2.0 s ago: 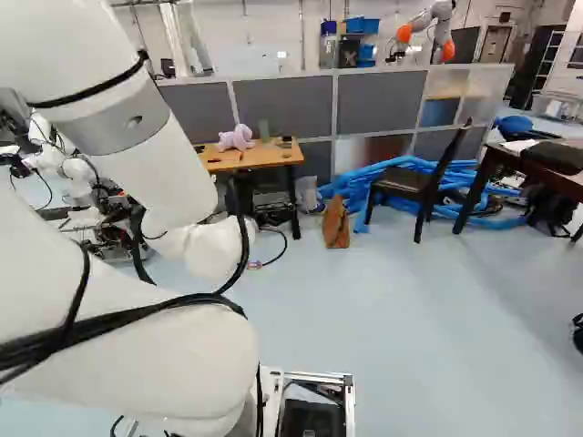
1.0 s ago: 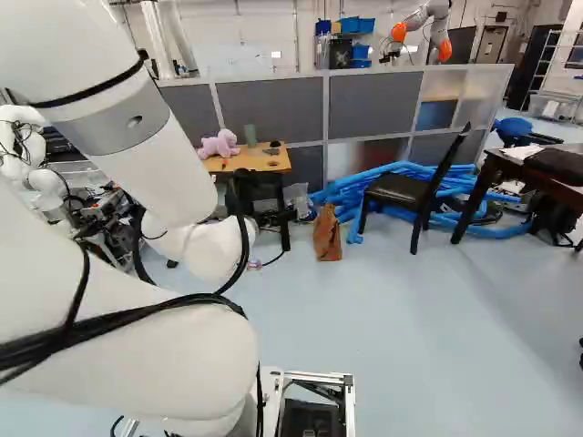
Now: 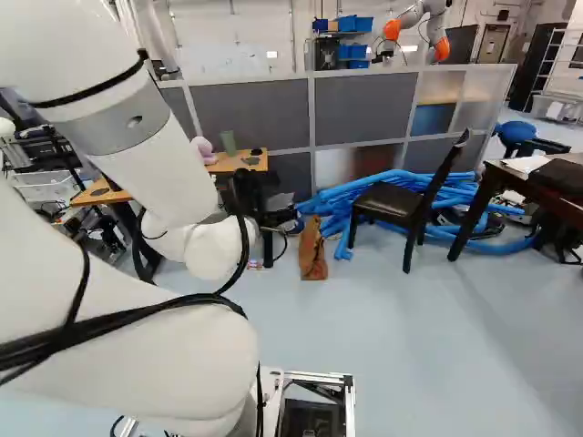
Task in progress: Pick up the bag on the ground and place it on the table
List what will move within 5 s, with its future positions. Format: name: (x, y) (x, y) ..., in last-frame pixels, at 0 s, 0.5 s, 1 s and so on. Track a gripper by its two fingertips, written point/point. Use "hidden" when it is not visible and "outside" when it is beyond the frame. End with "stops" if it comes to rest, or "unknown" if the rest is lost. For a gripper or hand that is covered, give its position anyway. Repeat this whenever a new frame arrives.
brown paper bag: (312, 251) (310, 262) (312, 277) (307, 293) (293, 306) (284, 313) stops
black robot gripper: (239, 257)/(273, 259) (239, 257)/(273, 259) (239, 257)/(273, 259) (239, 257)/(273, 259) (239, 256)/(274, 258) (241, 253)/(275, 255) (245, 247)/(278, 249) (249, 243)/(281, 245) (252, 244)/(284, 246) (256, 248)/(286, 250) (259, 253)/(288, 255)

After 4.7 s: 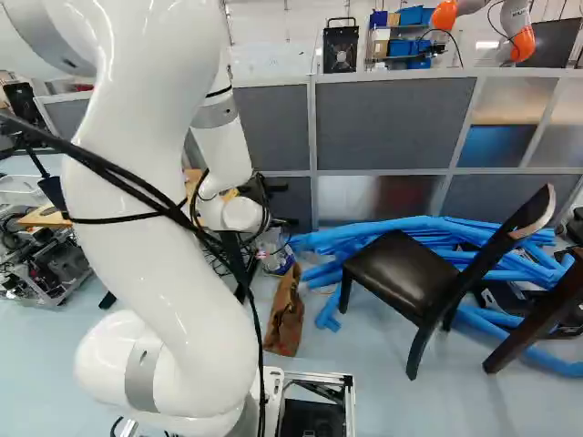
black robot gripper: (257, 249)/(287, 251) (260, 255)/(289, 257) (263, 260)/(292, 262) (266, 267)/(294, 268) (269, 273)/(297, 275) (272, 280)/(299, 282) (274, 286)/(300, 288) (275, 290)/(302, 292) (277, 295)/(302, 297) (277, 299)/(302, 301) (278, 303)/(302, 305)

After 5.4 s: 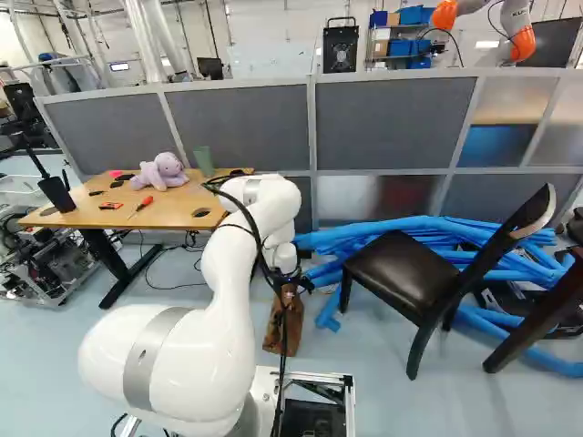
brown paper bag: (284, 315) (285, 315) (288, 316) (291, 316) (291, 314) (291, 310) (291, 306) (291, 301) (290, 298) (289, 294) (288, 292)
black robot gripper: (280, 306)/(302, 308) (288, 309)/(293, 310) (288, 307)/(293, 307) (289, 304)/(292, 304) (288, 300)/(291, 300) (288, 294)/(291, 294) (287, 289)/(291, 289) (286, 283)/(290, 283) (286, 278)/(289, 278) (285, 273)/(289, 273) (285, 267)/(289, 267)

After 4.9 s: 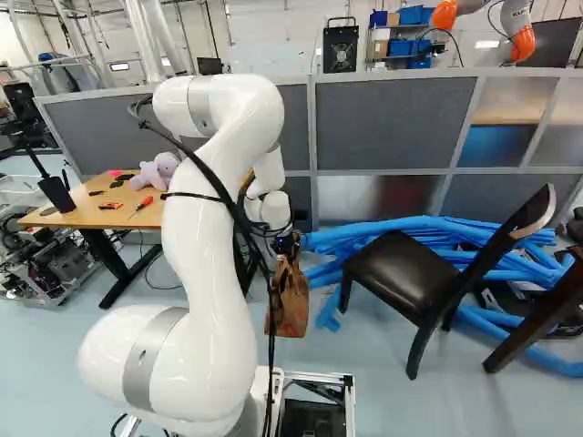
brown paper bag: (288, 292) (286, 290) (285, 286) (283, 282) (281, 278) (281, 270) (280, 263) (278, 259) (276, 255) (273, 252) (269, 249)
black robot gripper: (285, 269)/(289, 269) (285, 263)/(289, 263) (284, 258)/(288, 258) (283, 252)/(287, 252) (282, 246)/(286, 246) (281, 238)/(285, 238) (280, 230)/(284, 230) (279, 225)/(283, 225) (277, 219)/(281, 219) (275, 215)/(279, 215) (272, 210)/(276, 210)

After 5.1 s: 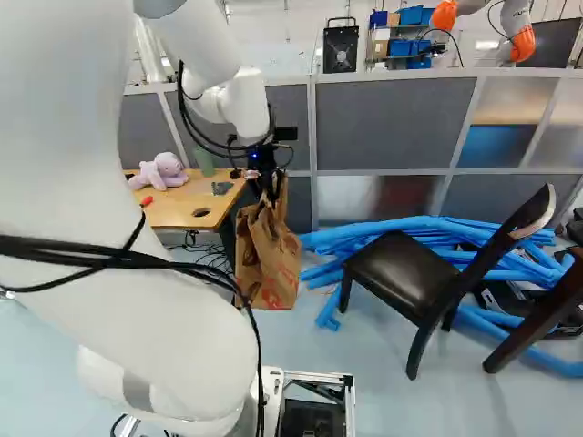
brown paper bag: (268, 249) (264, 240) (260, 232) (256, 220) (255, 207) (254, 193) (253, 188) (252, 182) stops
black robot gripper: (271, 208)/(275, 208) (268, 200)/(271, 200) (264, 190)/(268, 190) (261, 178)/(264, 178) (260, 164)/(263, 164) (259, 150)/(262, 150) (258, 145)/(262, 145) (258, 140)/(261, 140) stops

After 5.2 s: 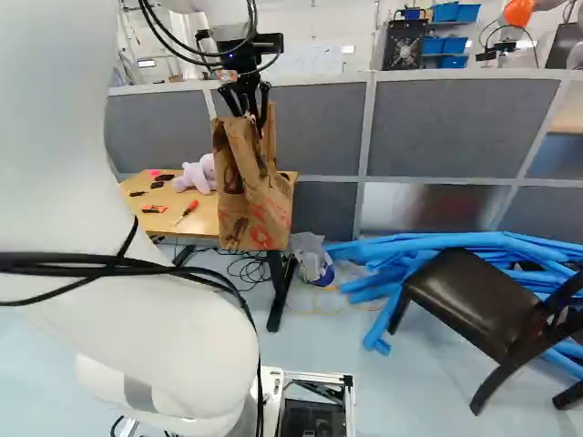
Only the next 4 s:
brown paper bag: (253, 182) (252, 182) (253, 182) (251, 182) (251, 182) (251, 182) (246, 182) (237, 179) (228, 176)
black robot gripper: (258, 140)/(261, 140) (258, 140)/(261, 140) (258, 140)/(261, 140) (258, 140)/(261, 140) (258, 141)/(261, 141) (258, 143)/(261, 143) (256, 148)/(260, 148) (254, 149)/(258, 150) (252, 150)/(256, 152)

